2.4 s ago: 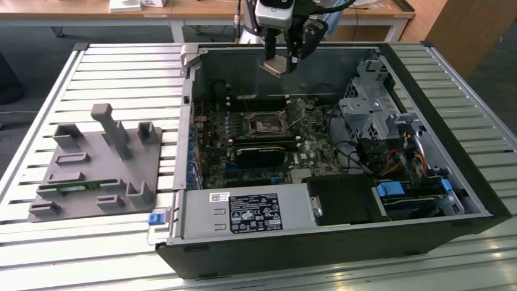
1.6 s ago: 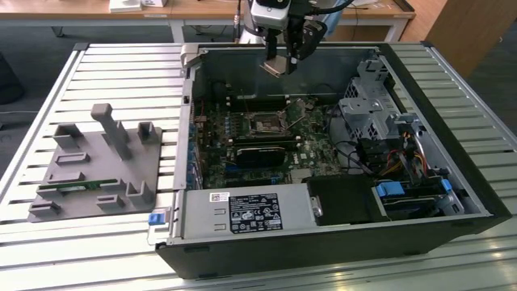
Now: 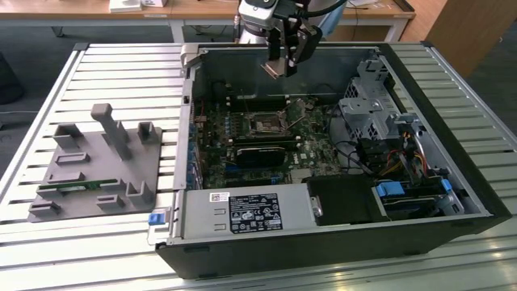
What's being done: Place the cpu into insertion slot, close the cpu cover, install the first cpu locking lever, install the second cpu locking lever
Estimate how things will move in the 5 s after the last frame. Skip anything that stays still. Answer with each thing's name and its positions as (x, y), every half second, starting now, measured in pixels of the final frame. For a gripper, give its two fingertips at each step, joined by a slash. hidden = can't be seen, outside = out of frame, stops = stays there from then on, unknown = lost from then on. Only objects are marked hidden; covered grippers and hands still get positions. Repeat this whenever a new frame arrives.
silver cpu chip: (276, 68) (276, 69) (276, 70) (275, 72) (275, 73) (275, 74) (275, 75) stops
gripper: (289, 79)/(275, 66) (288, 80)/(276, 66) (288, 82)/(276, 68) (288, 83)/(276, 69) (287, 84)/(276, 70) (287, 86)/(275, 71) (287, 87)/(275, 73) stops

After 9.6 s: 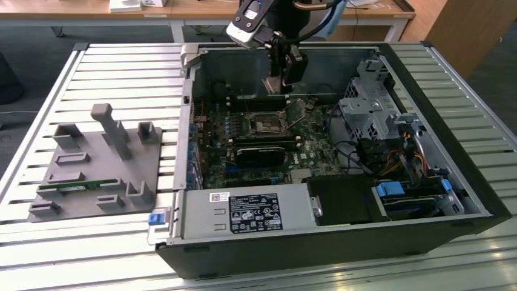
silver cpu chip: (275, 85) (275, 87) (275, 89) (275, 90) (274, 92) (274, 94) (273, 96) (272, 98) (271, 100) (270, 102) (269, 105)
gripper: (284, 97)/(277, 82) (284, 99)/(277, 84) (284, 102)/(277, 87) (283, 104)/(277, 90) (281, 107)/(277, 92) (280, 107)/(275, 93) (278, 107)/(274, 93) (277, 109)/(274, 95) (276, 110)/(273, 97) (275, 113)/(271, 100) (274, 116)/(270, 102)

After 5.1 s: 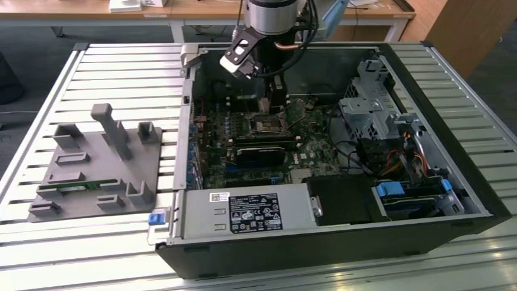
silver cpu chip: (269, 105) (269, 107) (268, 109) (268, 112) (267, 114) (267, 115) (267, 117) stops
gripper: (273, 117)/(270, 103) (273, 118)/(269, 105) (272, 121)/(269, 108) (271, 124)/(268, 110) (271, 126)/(268, 113) (270, 128)/(267, 114) (270, 130)/(267, 116) stops

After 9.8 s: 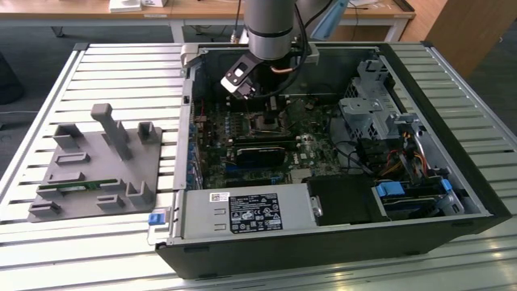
gripper: (269, 128)/(267, 121) (268, 124)/(268, 123) (268, 123)/(268, 123) (268, 123)/(268, 122) (268, 122)/(268, 122) (268, 120)/(268, 120) (268, 117)/(268, 117) (269, 113)/(269, 113) stops

